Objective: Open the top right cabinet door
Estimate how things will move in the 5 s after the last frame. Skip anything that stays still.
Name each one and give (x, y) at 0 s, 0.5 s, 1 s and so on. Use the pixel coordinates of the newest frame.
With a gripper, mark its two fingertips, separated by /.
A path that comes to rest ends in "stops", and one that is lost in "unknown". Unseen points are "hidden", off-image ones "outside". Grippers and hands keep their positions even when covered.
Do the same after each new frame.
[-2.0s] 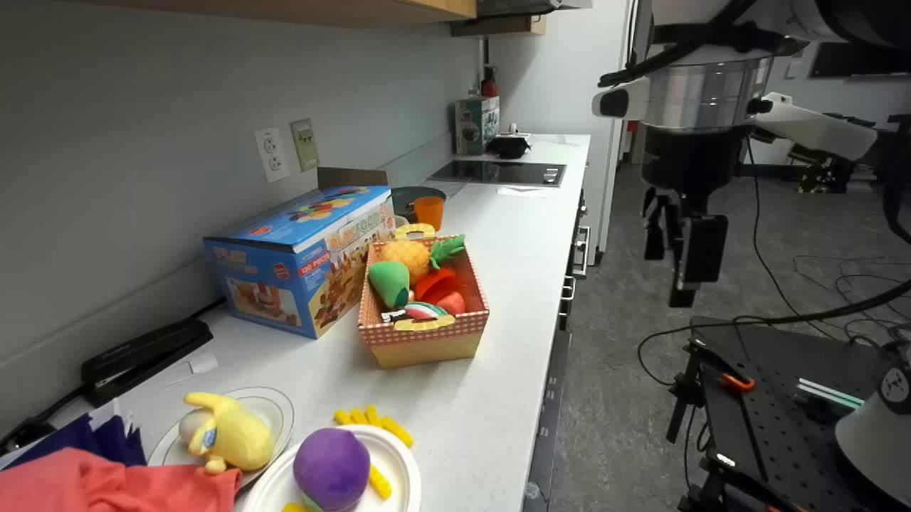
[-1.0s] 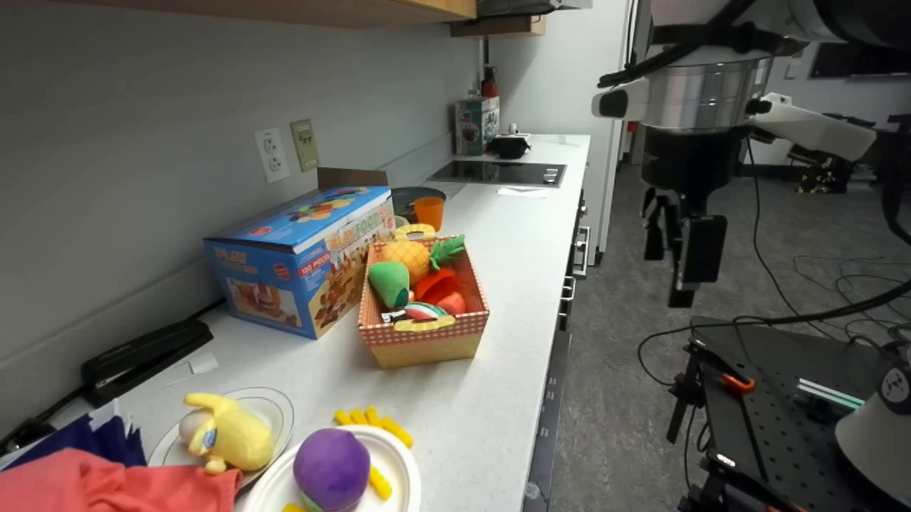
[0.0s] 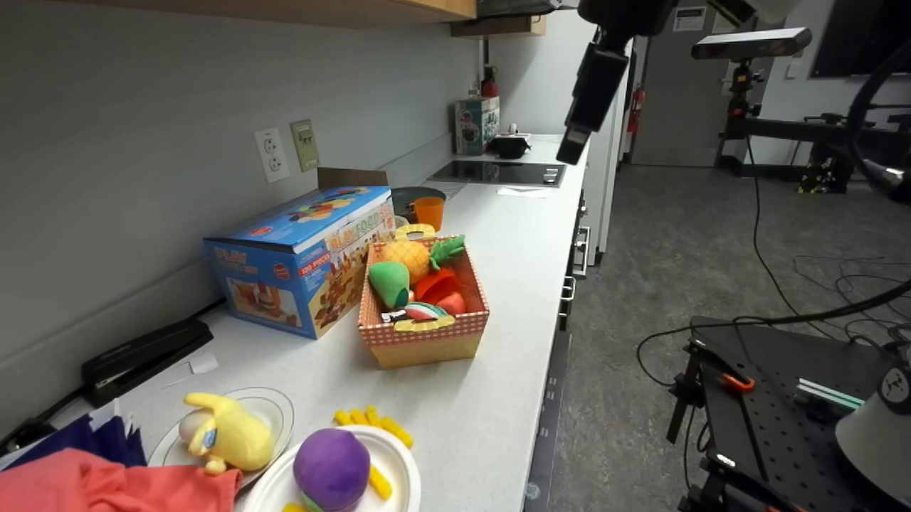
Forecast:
black robot gripper: (565, 162)/(569, 134) (545, 137)/(551, 110) outside outside outside outside outside outside outside outside outside

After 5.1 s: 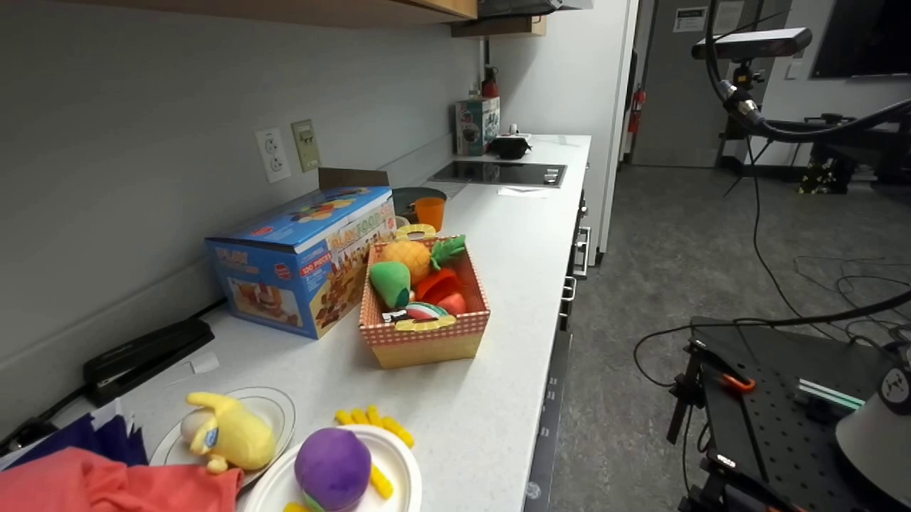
wooden cabinet door: (451, 6) (465, 6) (477, 6) (486, 6) (492, 6) stops

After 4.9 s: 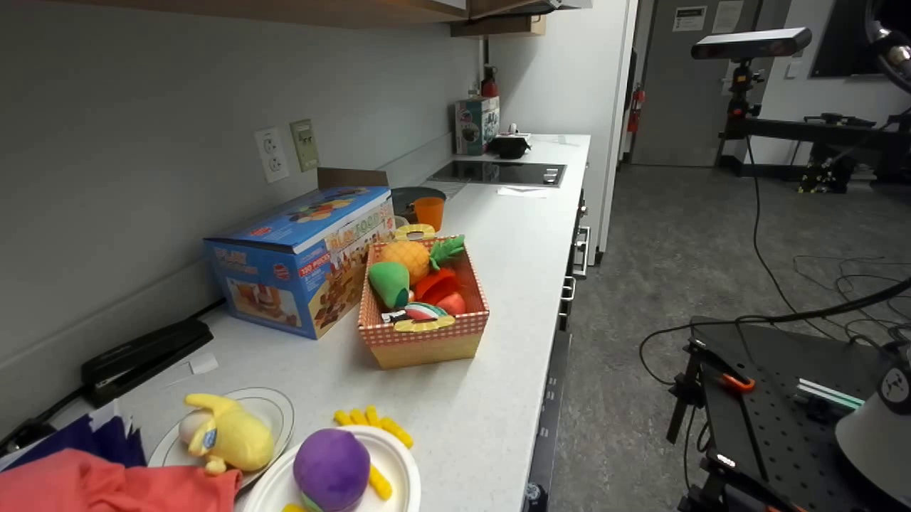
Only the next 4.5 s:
wooden cabinet door: (494, 6) (494, 6) (494, 6) (509, 6) (537, 6) stops

